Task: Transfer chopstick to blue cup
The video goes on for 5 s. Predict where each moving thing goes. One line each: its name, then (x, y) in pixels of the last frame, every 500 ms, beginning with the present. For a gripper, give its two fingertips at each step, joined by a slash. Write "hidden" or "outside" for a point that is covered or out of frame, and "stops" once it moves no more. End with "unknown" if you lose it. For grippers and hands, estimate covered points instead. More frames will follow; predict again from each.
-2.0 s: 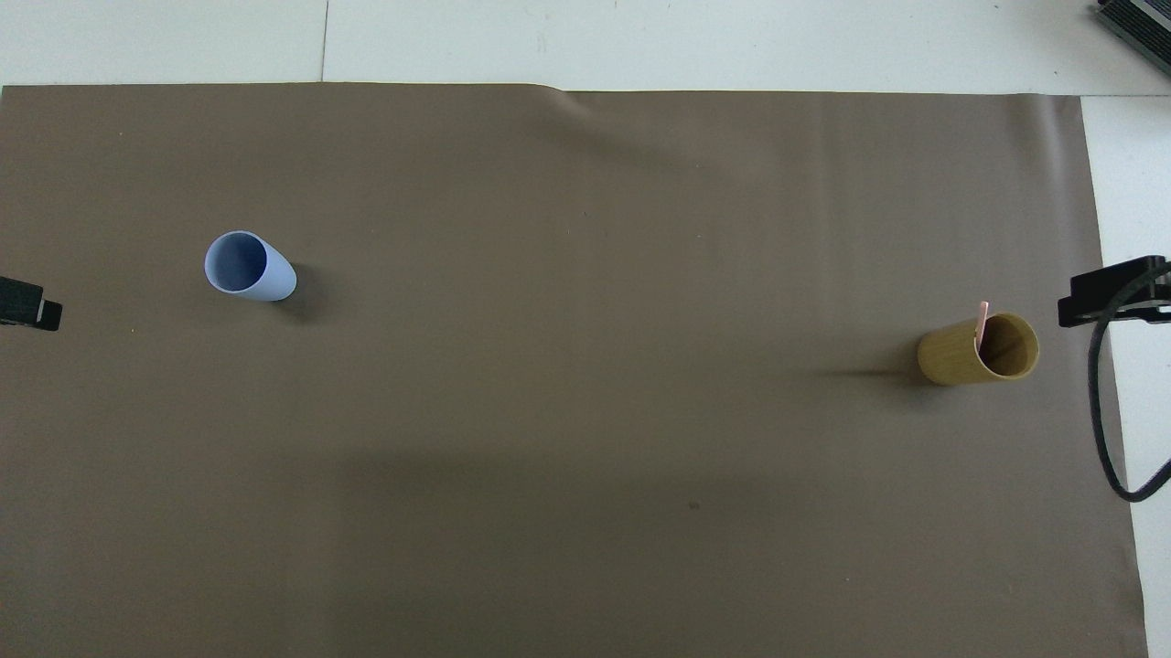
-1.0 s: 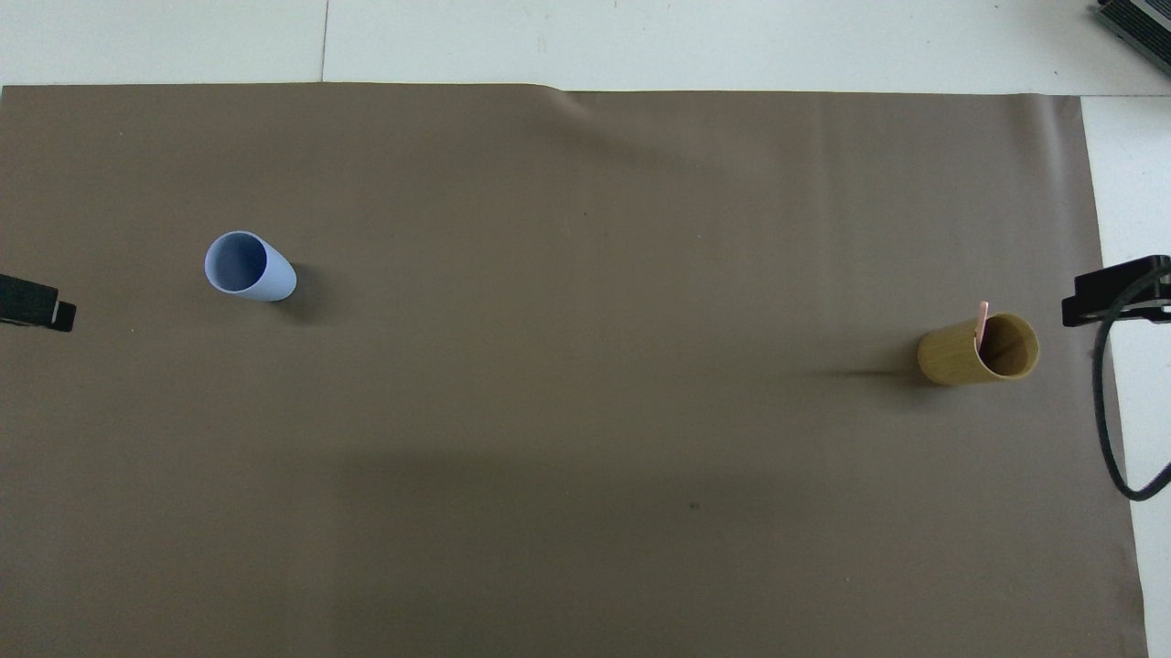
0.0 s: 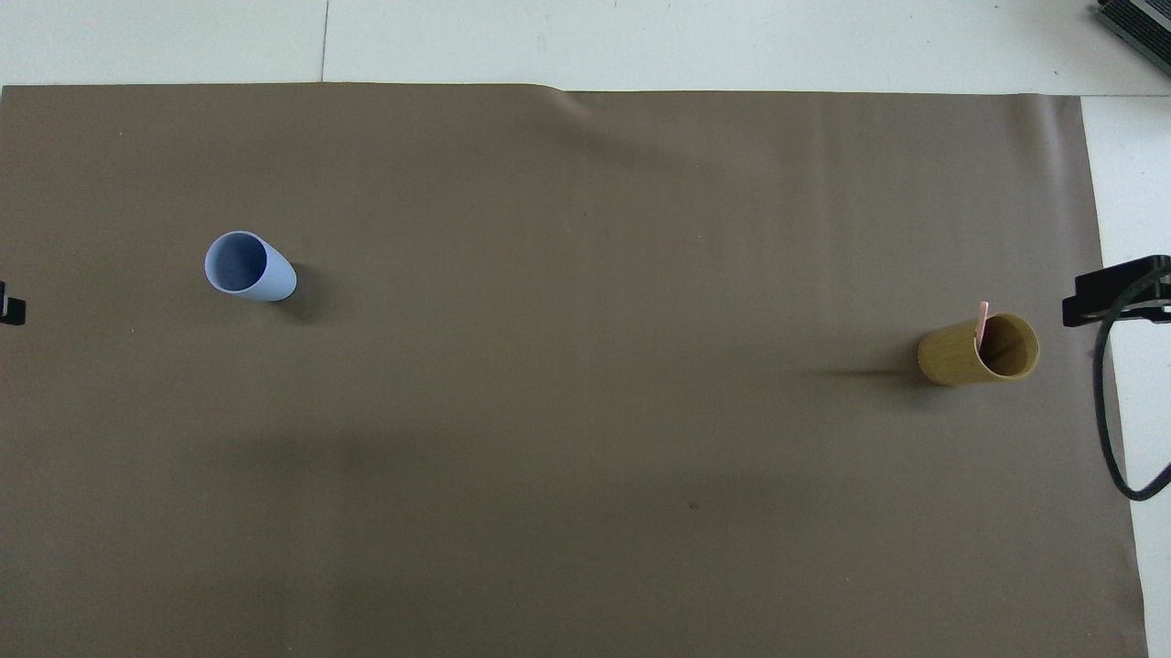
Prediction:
blue cup: (251, 267) (251, 267) (251, 267) (251, 267) (245, 267) (248, 261) (307, 259) (418, 285) (580, 348) hidden hidden
robot's left gripper: (18, 302)/outside (181, 276)/(105, 302) (215, 272)/(146, 296) (232, 265)/(168, 288) (214, 273)/(207, 276) (210, 257)/(206, 258) (316, 274)/(311, 275) (480, 329)/(476, 330) (577, 372)/(573, 373) (591, 380)/(587, 381) (612, 361)/(592, 366)
robot's right gripper: outside/(1073, 311) outside/(1073, 311) outside/(1078, 311) outside/(1078, 311) outside/(1078, 311) outside/(1082, 309) outside/(1095, 309) outside/(1094, 309) outside/(1093, 309) outside/(1093, 309) outside/(1096, 299)

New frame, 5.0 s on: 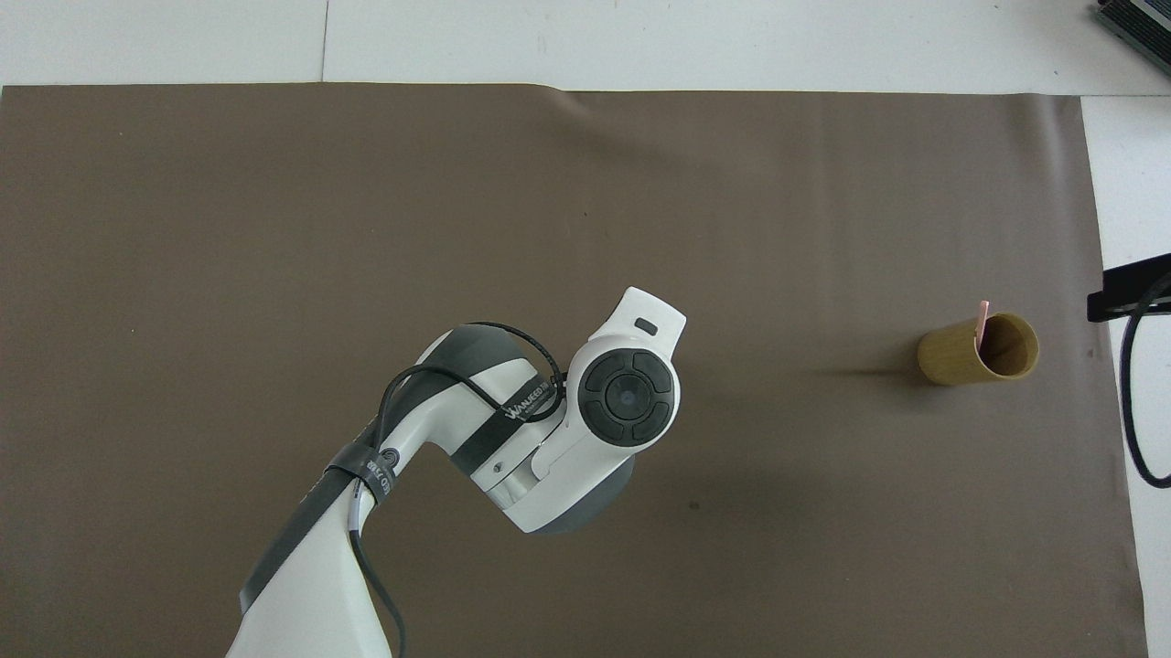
pink chopstick: (979, 338) (979, 338) (979, 338) hidden hidden hidden (1034, 355) (1032, 349) (932, 324) (805, 309) hidden
tan cylindrical holder: (977, 351) (977, 351) (977, 351) (977, 351) (972, 360) (965, 374) stops
robot's left gripper: (612, 362)/(593, 367) (608, 316)/(534, 342) (419, 263)/(329, 294) (195, 265)/(97, 282) (64, 319)/outside (4, 316)/outside (54, 325)/outside (78, 321)/outside stops
robot's right gripper: outside/(1097, 299) (1164, 300)/(1058, 289) (1074, 304)/(983, 302) (1021, 307)/(957, 313) (995, 315)/(983, 316) (999, 315)/(990, 316) (1061, 320)/(1052, 321) (1088, 320)/(1077, 320) (991, 292)/(980, 293) (795, 299)/(785, 300) (672, 344)/(663, 345)

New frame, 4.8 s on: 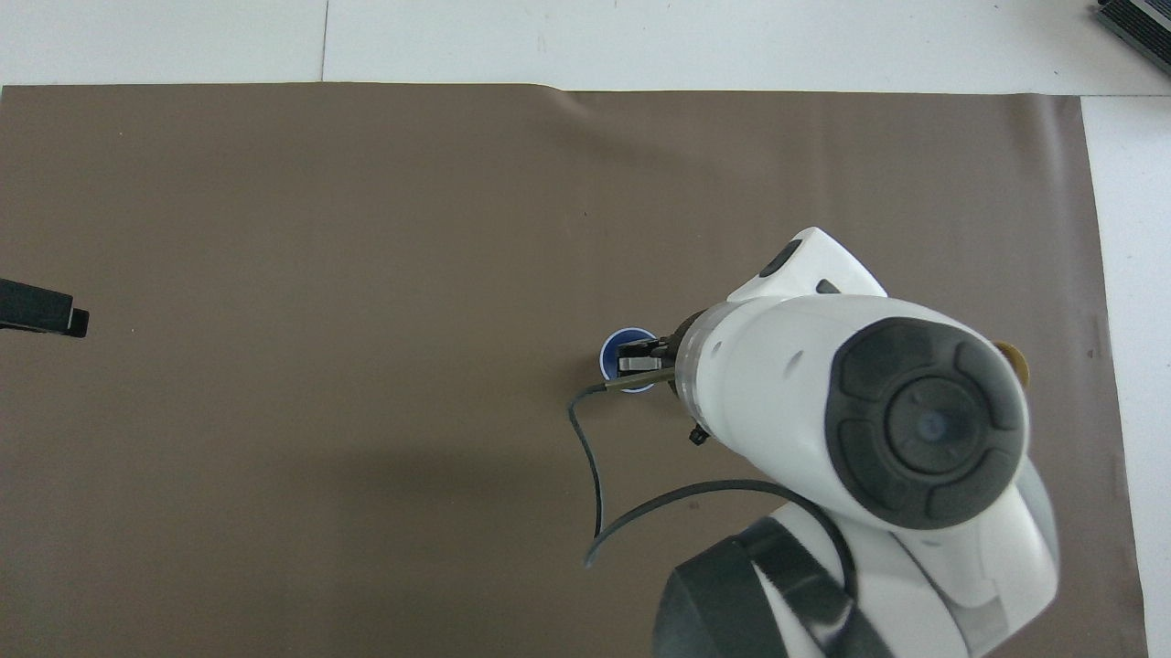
robot's right gripper: (689, 344)/(680, 345) (674, 328)/(665, 329) (664, 314)/(655, 314) (685, 307)/(642, 312) (798, 293)/(709, 293) (979, 320)/(877, 303) (1047, 313)/(940, 303) (1075, 318)/(970, 305) (1101, 317)/(997, 300) stops

